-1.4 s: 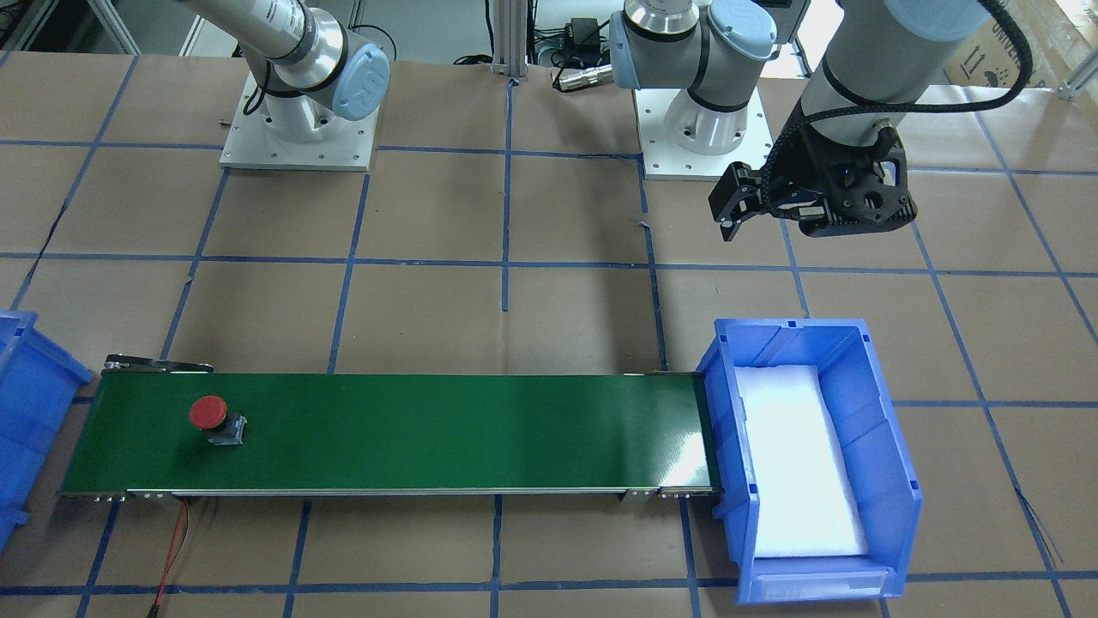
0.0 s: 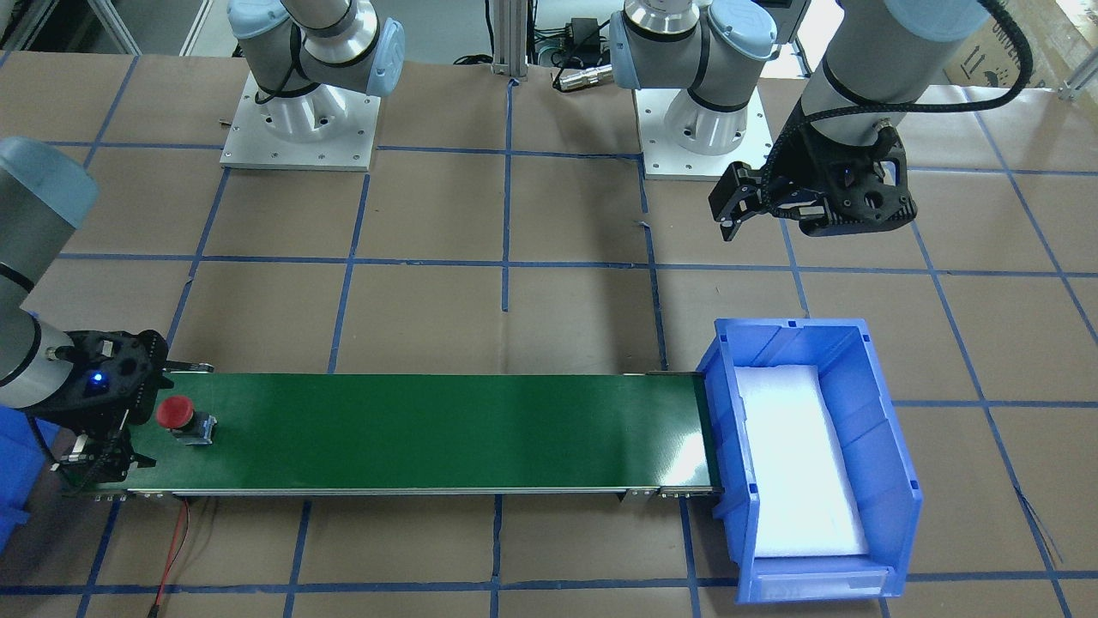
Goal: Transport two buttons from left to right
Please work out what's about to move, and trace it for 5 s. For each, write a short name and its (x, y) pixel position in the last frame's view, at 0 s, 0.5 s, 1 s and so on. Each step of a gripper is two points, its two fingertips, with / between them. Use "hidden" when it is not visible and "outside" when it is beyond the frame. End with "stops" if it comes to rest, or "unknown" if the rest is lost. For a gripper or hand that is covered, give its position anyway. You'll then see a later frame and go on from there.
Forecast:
red push button: (184, 421) (167, 423) (150, 425) hidden hidden hidden hidden hidden hidden hidden hidden
robot's right gripper: (169, 391)/(150, 463) (179, 391)/(162, 461) (174, 409)/(164, 451) (83, 407)/(72, 436) outside outside outside outside outside (162, 267)/(98, 346) (293, 268)/(207, 314)

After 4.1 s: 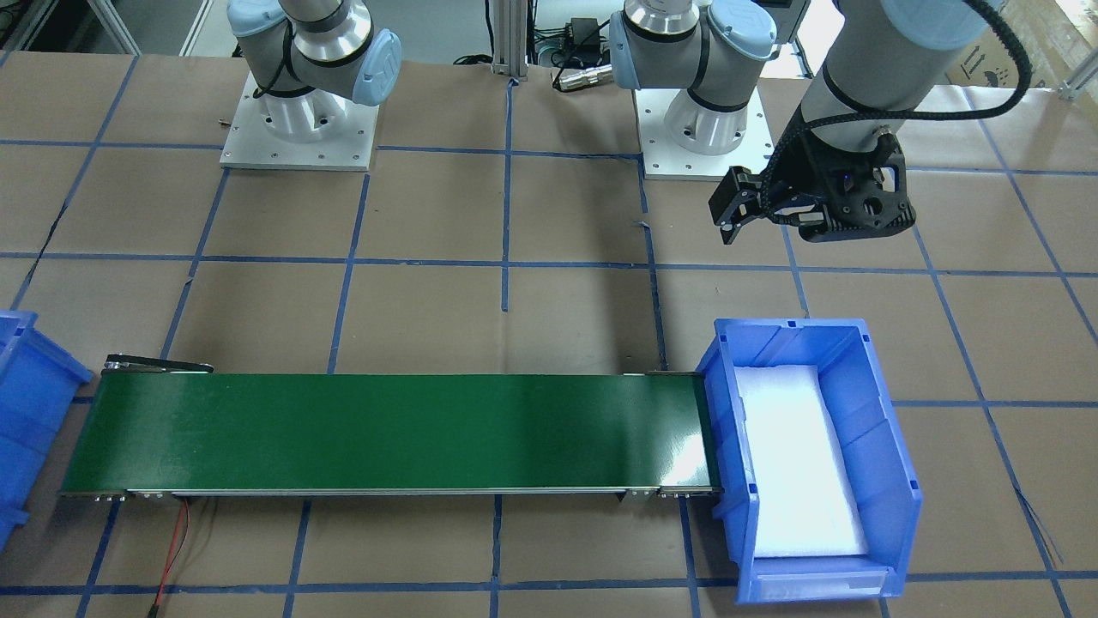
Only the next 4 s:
robot's left gripper: (803, 233)/(728, 240) (803, 249)/(727, 256) (792, 229)/(715, 234) (784, 208)/(705, 210) (778, 220)/(700, 222) (773, 220)/(695, 222) (759, 164)/(682, 162) (768, 186)/(689, 182) (780, 202)/(699, 200)
robot's right gripper: outside (217, 268)/(147, 340) (307, 258)/(219, 295) (317, 246)/(226, 267) (316, 245)/(225, 259) (320, 246)/(229, 261) (321, 249)/(231, 264) (323, 259)/(235, 274) (323, 261)/(234, 275)

